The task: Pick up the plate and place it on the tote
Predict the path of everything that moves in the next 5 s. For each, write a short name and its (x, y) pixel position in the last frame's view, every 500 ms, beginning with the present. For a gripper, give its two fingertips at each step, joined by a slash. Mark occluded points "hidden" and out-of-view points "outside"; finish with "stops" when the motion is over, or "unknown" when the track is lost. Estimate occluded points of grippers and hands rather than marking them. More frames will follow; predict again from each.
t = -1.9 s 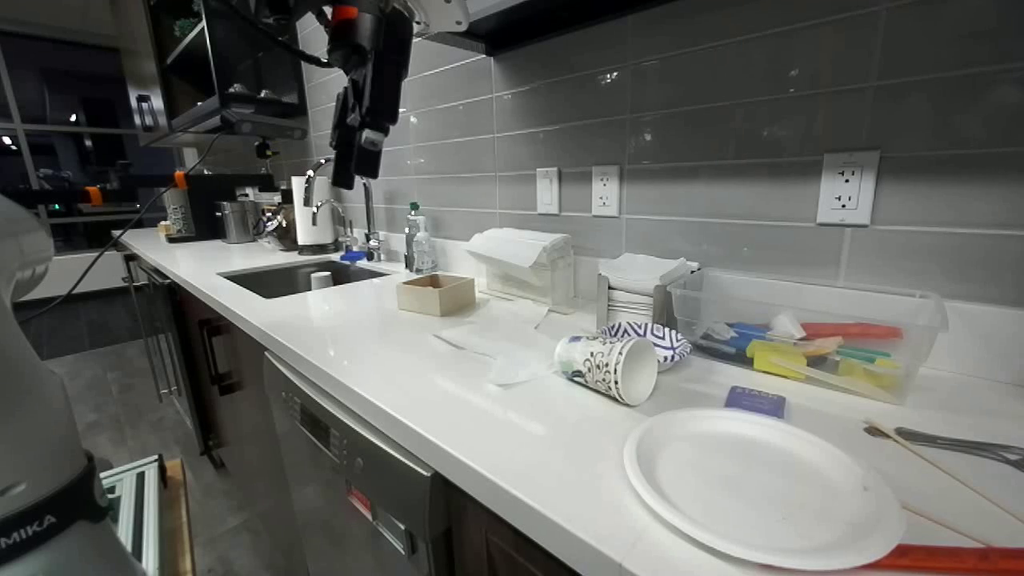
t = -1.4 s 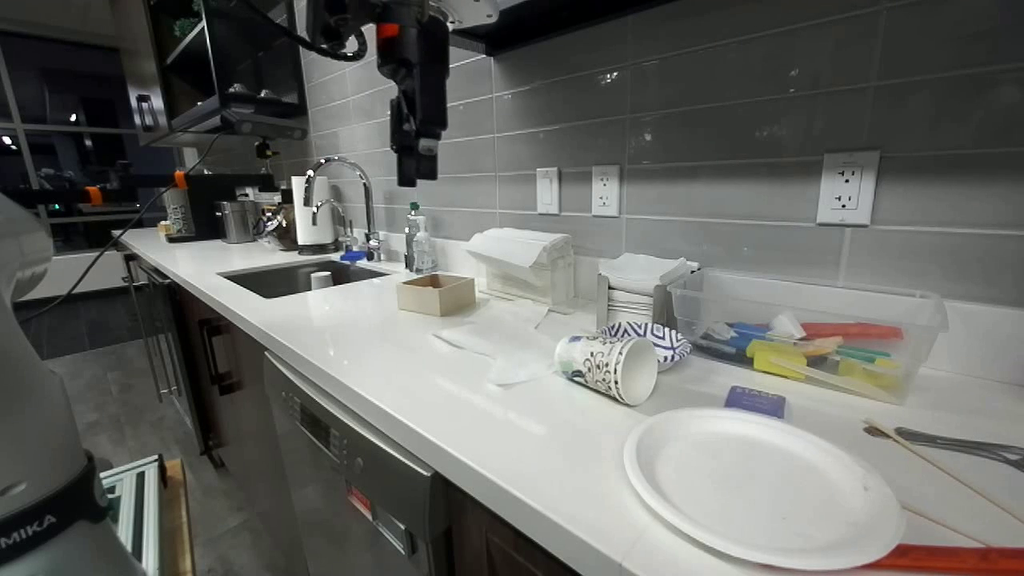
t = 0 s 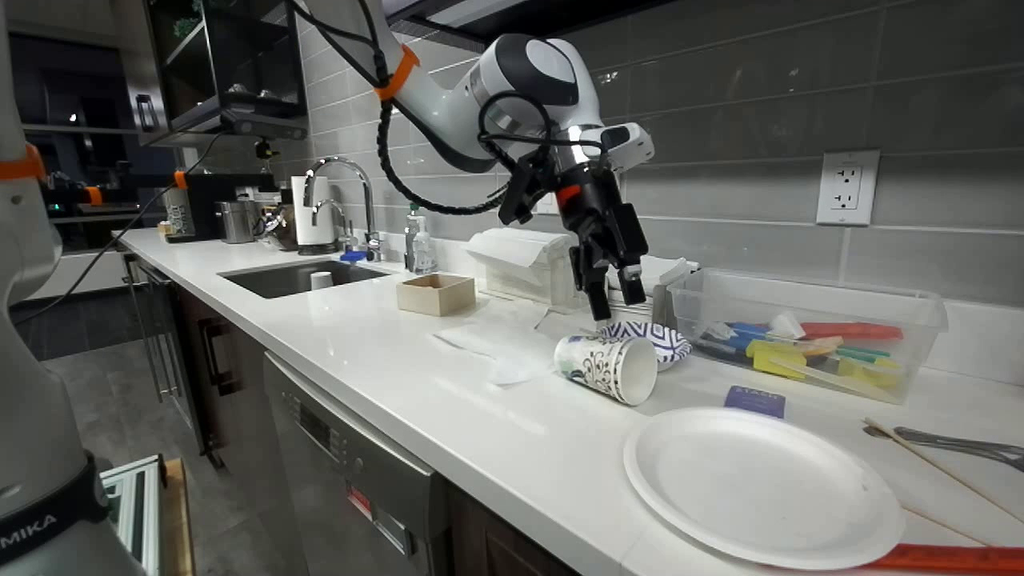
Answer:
white paper plate: (762, 486) (762, 486) (762, 486) (762, 486) (762, 486) (770, 490) (774, 491) (776, 493) (790, 497) (793, 497) (784, 460)
red plastic utensil: (915, 560) (915, 560) (915, 560) (915, 560) (915, 560) (920, 562) (922, 563) (923, 564) (928, 567) stops
wooden chopstick: (918, 514) (918, 514) (918, 514) (918, 514) (918, 514) (922, 514) (923, 514) (924, 514) (930, 515) (936, 520) (940, 522)
gripper: (637, 302)/(605, 318) (652, 297)/(616, 319) (676, 331)/(629, 368) (666, 356)/(616, 391) (672, 372)/(622, 405) (681, 400)/(644, 422) (688, 407)/(644, 433) (691, 417)/(652, 437) (681, 434)/(661, 442) (675, 427)/(673, 428) (667, 402)/(664, 403)

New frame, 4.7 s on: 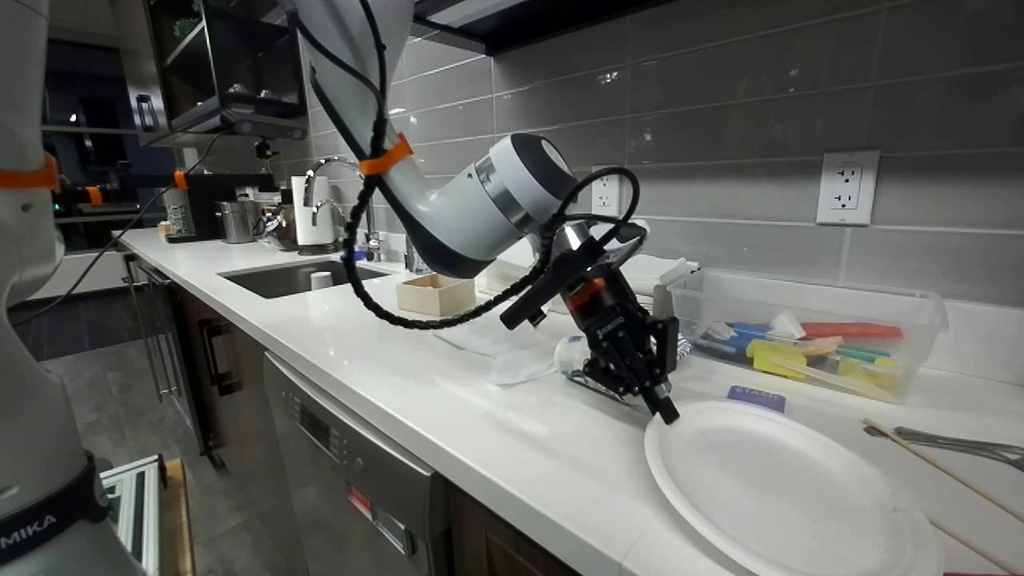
white paper plate: (790, 496) (779, 429) (768, 363) (756, 296) (745, 226) (736, 176) (737, 209) (747, 244) (753, 253) (758, 258) (760, 259)
red plastic utensil: (936, 574) (922, 574) (909, 574) (896, 574) stops
gripper: (672, 419)/(670, 420) (663, 374)/(661, 375) (643, 302)/(642, 304) (636, 282)/(635, 285) (642, 233)/(641, 236) (649, 184)/(648, 186) (667, 217)/(666, 219) (680, 247)/(678, 249) (690, 250)/(689, 252) (695, 264)/(694, 266) (695, 267)/(694, 268)

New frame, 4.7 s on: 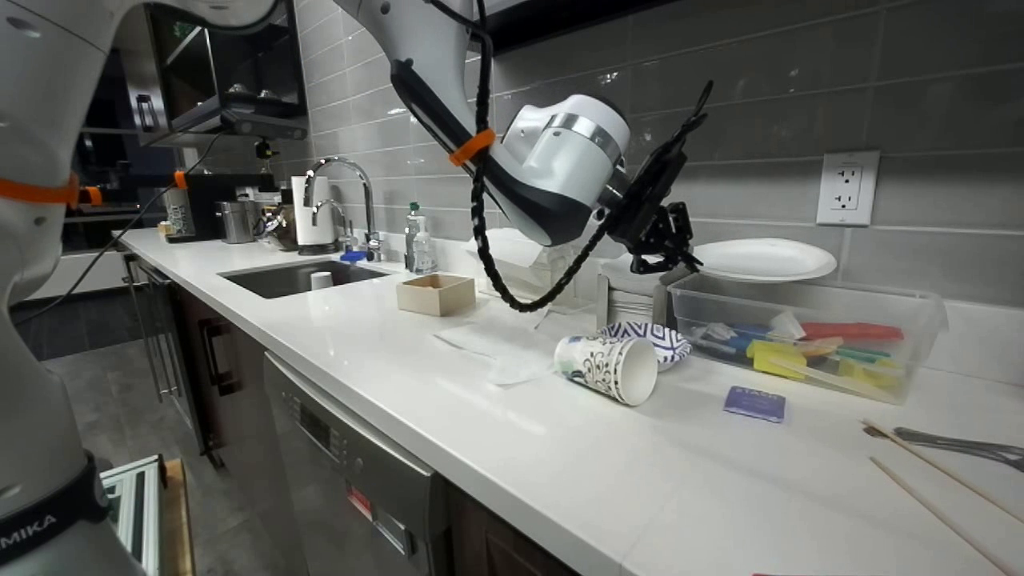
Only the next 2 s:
white paper plate: (760, 259) (760, 259) (760, 275) (760, 286) (760, 286)
gripper: (696, 266)/(695, 268) (696, 265)/(693, 271) (701, 238)/(685, 272) (674, 193)/(653, 242) (626, 230)/(581, 275)

